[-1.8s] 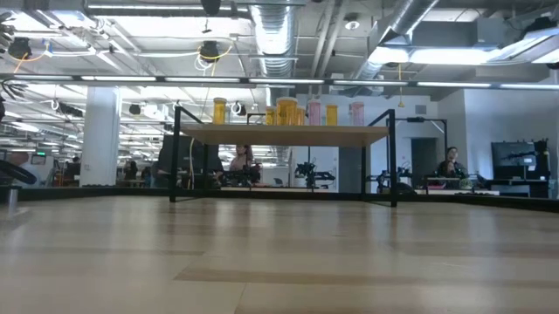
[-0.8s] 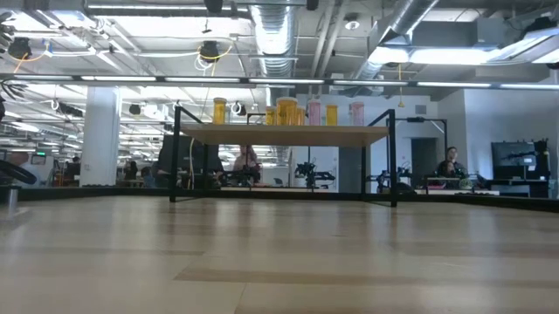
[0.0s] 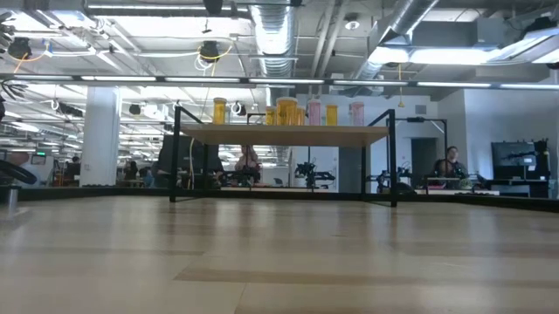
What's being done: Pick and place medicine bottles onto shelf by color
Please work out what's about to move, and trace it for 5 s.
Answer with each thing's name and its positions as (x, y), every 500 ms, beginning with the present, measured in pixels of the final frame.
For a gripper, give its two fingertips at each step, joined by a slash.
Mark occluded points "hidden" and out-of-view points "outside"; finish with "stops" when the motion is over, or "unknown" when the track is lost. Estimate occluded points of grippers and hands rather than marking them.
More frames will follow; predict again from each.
pink medicine bottle: hidden hidden hidden hidden hidden hidden (259, 36) (254, 86) (248, 105) stops
robot's left gripper: outside outside outside outside outside outside (216, 4)/outside (204, 7)/outside stops
robot's right gripper: outside outside outside outside outside outside (255, 12)/(259, 23) (244, 68)/(250, 74) (241, 92)/(247, 96) (241, 96)/(248, 101) (240, 97)/(247, 102)

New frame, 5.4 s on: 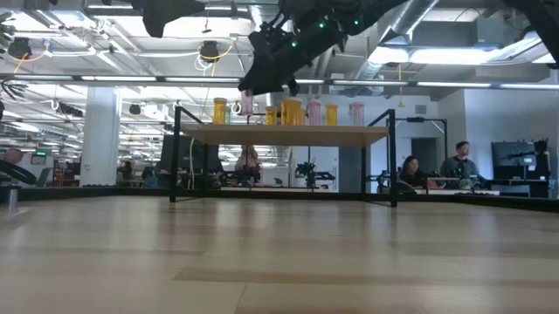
robot's left gripper: (204, 8)/outside (204, 8)/outside (204, 8)/outside (204, 7)/outside (205, 4)/outside (205, 4)/outside (205, 4)/outside (205, 5)/outside outside outside (160, 23)/(151, 2)
robot's right gripper: (239, 90)/(246, 95) (235, 79)/(243, 85) (237, 81)/(247, 88) (242, 88)/(253, 93) (239, 100)/(251, 104) (241, 101)/(253, 106) (241, 104)/(256, 109) (237, 102)/(256, 109) (253, 62)/(271, 70) outside/(314, 10) outside/(403, 7)

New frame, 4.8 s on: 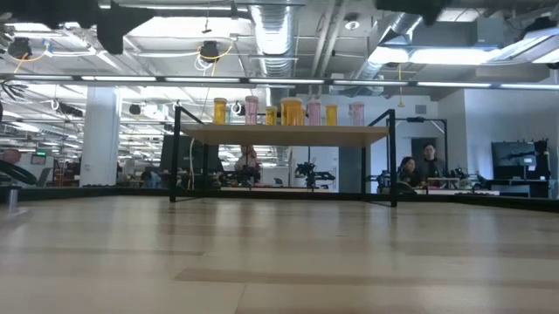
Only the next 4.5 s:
robot's left gripper: (157, 12)/outside (158, 27)/(151, 16) (149, 38)/(149, 38) (132, 38)/(132, 38) (132, 57)/(132, 57) (146, 74)/(146, 74) stops
robot's right gripper: outside/(367, 6) (442, 10)/(440, 14) (463, 25)/(463, 26) (462, 38)/(462, 38) (462, 41)/(462, 41) (461, 85)/(458, 87) stops

